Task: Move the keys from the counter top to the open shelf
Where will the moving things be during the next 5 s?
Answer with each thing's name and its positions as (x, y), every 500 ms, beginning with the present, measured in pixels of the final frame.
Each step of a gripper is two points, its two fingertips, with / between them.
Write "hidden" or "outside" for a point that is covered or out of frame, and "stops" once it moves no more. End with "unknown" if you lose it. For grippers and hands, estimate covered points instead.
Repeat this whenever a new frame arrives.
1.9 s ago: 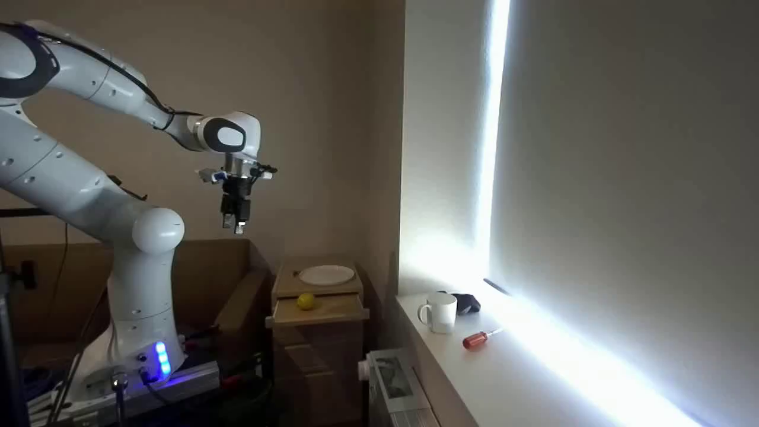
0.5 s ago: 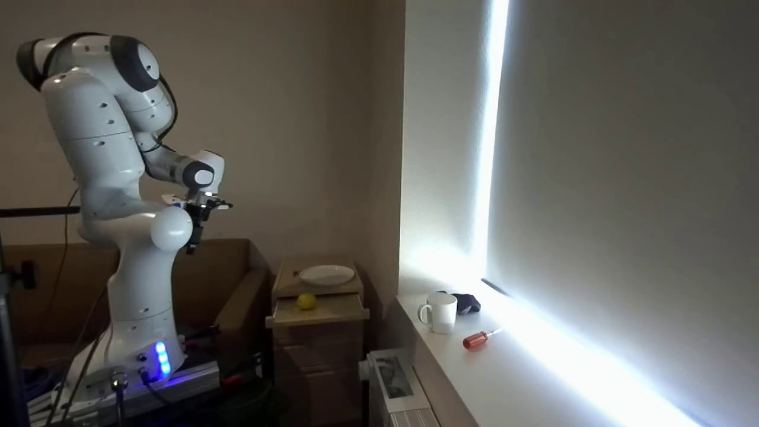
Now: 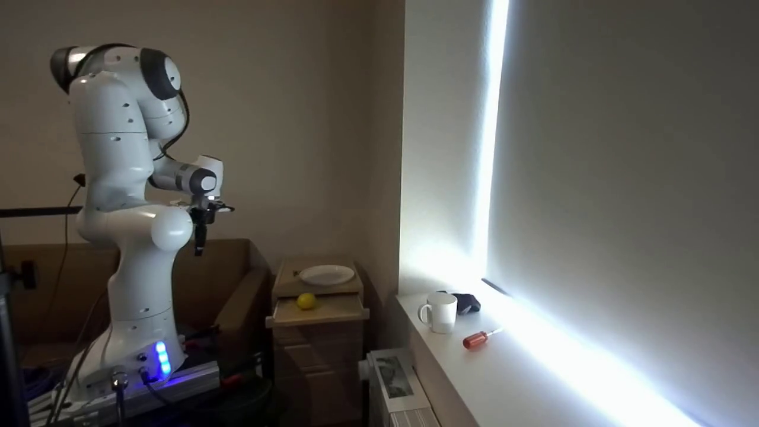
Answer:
gripper: (201, 255)/(199, 248) (230, 248)/(236, 239) (242, 250)/(250, 241) (263, 259)/(276, 250) (264, 259)/(278, 250) (269, 268)/(284, 261) (273, 259)/(288, 254) (282, 274)/(297, 266) stops

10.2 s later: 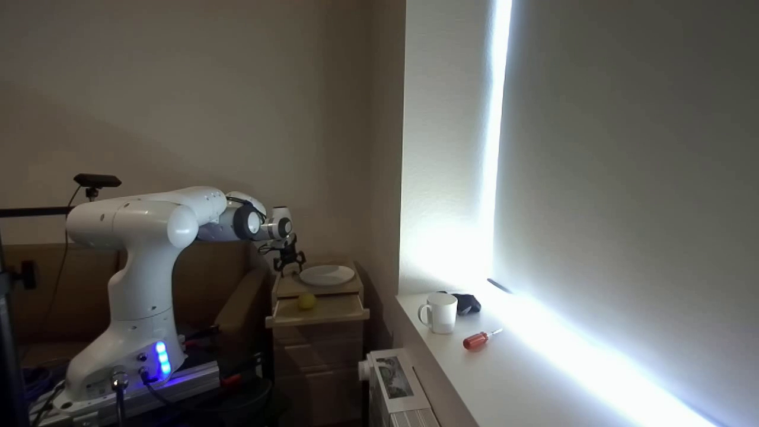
small bunch of keys: (294, 273) (294, 273) (294, 273) (290, 273) (285, 274) (285, 274) (286, 263) (298, 252) (328, 246) (347, 247) (346, 251)
gripper: (284, 277)/(301, 272) (283, 278)/(300, 274) (283, 278)/(300, 274) (283, 278)/(295, 275) (284, 276)/(286, 275) (285, 276)/(286, 276) (288, 263)/(289, 262) (300, 249)/(301, 248) (333, 240)/(335, 240) (348, 245)/(350, 245) (346, 249)/(347, 249)

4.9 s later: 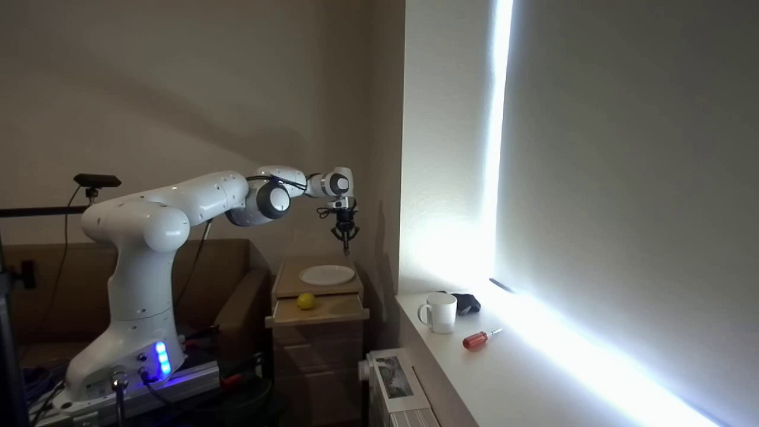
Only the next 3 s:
small bunch of keys: (346, 250) (345, 251) (346, 260) (347, 269) (336, 287) (330, 298) (324, 308)
gripper: (346, 249)/(348, 249) (345, 250)/(347, 250) (326, 277)/(328, 277) (350, 267)/(351, 267) (335, 287)/(337, 287) (331, 291)/(332, 292) (330, 295)/(339, 297)

